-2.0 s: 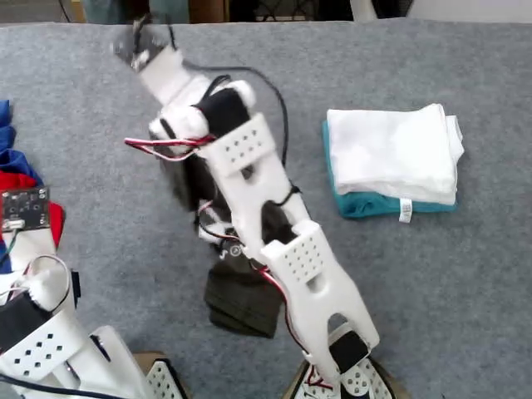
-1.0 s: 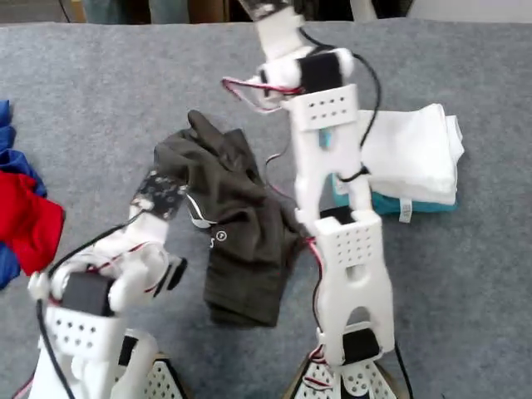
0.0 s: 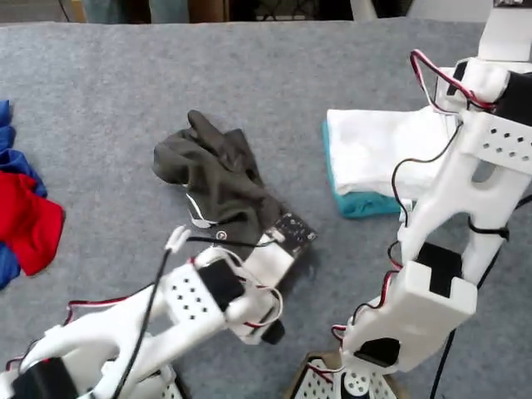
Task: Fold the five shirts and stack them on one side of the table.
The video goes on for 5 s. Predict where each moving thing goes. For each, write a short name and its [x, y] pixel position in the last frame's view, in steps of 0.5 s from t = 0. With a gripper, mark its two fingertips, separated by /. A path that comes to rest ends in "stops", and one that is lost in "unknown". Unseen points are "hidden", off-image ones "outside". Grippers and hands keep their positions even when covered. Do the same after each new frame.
dark olive printed t-shirt: [231, 214] [231, 214] [231, 214] [231, 214] [231, 215] [232, 215] [233, 214] [221, 213] [164, 229] [133, 240] [142, 246]
left gripper: [260, 275]/[283, 295] [268, 266]/[292, 283] [278, 258]/[301, 276] [283, 266]/[292, 273] [286, 270]/[291, 274] [289, 272]/[293, 275] [284, 264]/[288, 268] [264, 234]/[269, 237] outside outside outside
right gripper: [460, 83]/[477, 89] [460, 83]/[477, 89] [460, 83]/[477, 89] [460, 83]/[477, 89] [458, 83]/[475, 89] [455, 82]/[473, 88] [455, 82]/[473, 88] [426, 93]/[444, 97] [278, 148]/[297, 143] [201, 184]/[216, 175] [223, 191]/[229, 188]

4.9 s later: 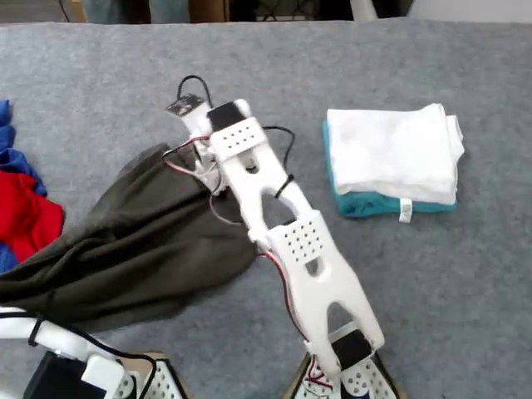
dark olive printed t-shirt: [135, 244] [170, 254] [187, 262] [203, 269] [219, 277] [221, 275] [222, 270] [220, 258] [219, 255] [218, 262] [217, 270]
right gripper: [211, 187]/[217, 184] [271, 208]/[276, 205] [270, 222]/[275, 219] [269, 236]/[274, 233] [268, 249]/[273, 247] [265, 235]/[270, 232] [256, 196]/[261, 193] [232, 146]/[237, 144] [231, 140]/[237, 137] [249, 178]/[255, 175] [268, 215]/[273, 212]

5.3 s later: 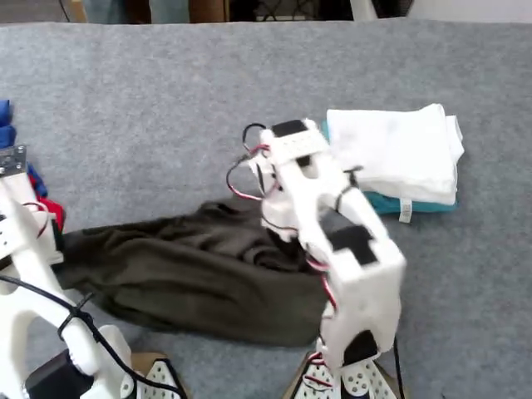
left gripper: [56, 246]/[61, 245] [42, 249]/[47, 248] [39, 251]/[44, 250] stops
right gripper: [278, 237]/[283, 234] [297, 236]/[302, 234] [302, 242]/[307, 240] [305, 268]/[313, 264] [293, 255]/[306, 249] [269, 232]/[285, 225] [254, 219]/[271, 211] [256, 220]/[270, 214] [263, 221]/[270, 218] [262, 220]/[268, 217] [263, 235]/[269, 232]

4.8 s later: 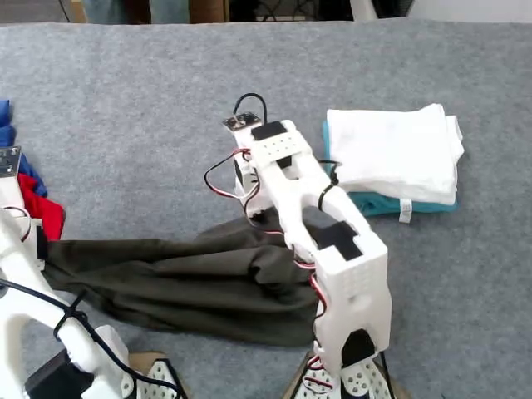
dark olive printed t-shirt: [221, 281] [218, 287] [216, 289] [214, 290] [214, 290] [214, 290] [214, 290] [215, 288] [211, 283] [188, 199] [227, 204]
left gripper: [41, 254]/[46, 253] [41, 254]/[46, 253] [41, 254]/[46, 253] [41, 254]/[46, 254] [41, 254]/[46, 254] [41, 254]/[46, 254] [41, 254]/[46, 254] [41, 254]/[46, 254] [28, 242]/[33, 240] [0, 163]/[3, 160] outside
right gripper: [262, 219]/[268, 217] [264, 258]/[271, 254] [264, 250]/[276, 243] [264, 244]/[280, 234] [260, 245]/[277, 237] [258, 246]/[276, 239] [258, 246]/[272, 240] [261, 239]/[266, 236] [260, 226]/[265, 224] [320, 76]/[327, 76] [418, 36]/[430, 38]

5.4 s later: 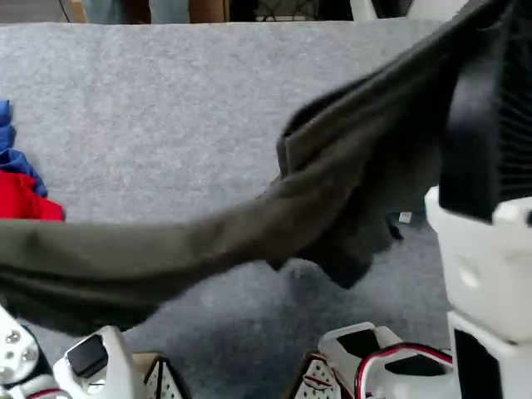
dark olive printed t-shirt: [258, 208] [260, 202] [247, 194] [209, 184] [180, 172] [181, 141] [173, 135] [208, 163] [249, 195] [275, 216] [280, 251]
left gripper: outside outside outside outside [4, 139]/[9, 137] [6, 108]/[11, 106] outside outside outside outside outside
right gripper: [497, 4]/[512, 7] [493, 32]/[509, 33] [454, 41]/[469, 40] [365, 22]/[375, 20] [293, 5]/[299, 3] outside outside outside outside outside [483, 24]/[501, 23]

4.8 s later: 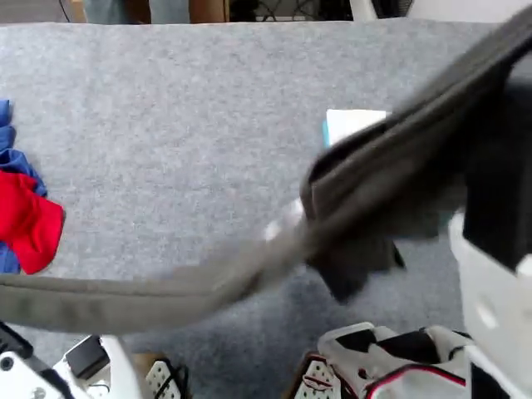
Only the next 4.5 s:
dark olive printed t-shirt: [291, 229] [228, 227] [159, 171] [162, 167] [174, 191] [189, 219] [187, 221] [186, 225] stops
left gripper: outside outside outside [0, 107]/[4, 105] [18, 159]/[22, 158] [50, 219]/[55, 218] [58, 247]/[63, 247] [62, 259]/[67, 259] [64, 267]/[69, 268] [53, 275]/[58, 275]
right gripper: [517, 62]/[530, 64] [465, 4]/[486, 3] outside outside [283, 52]/[288, 50] [290, 125]/[296, 124] [300, 171]/[305, 170] [316, 211]/[322, 209] [317, 240]/[323, 237] [314, 250]/[321, 246]

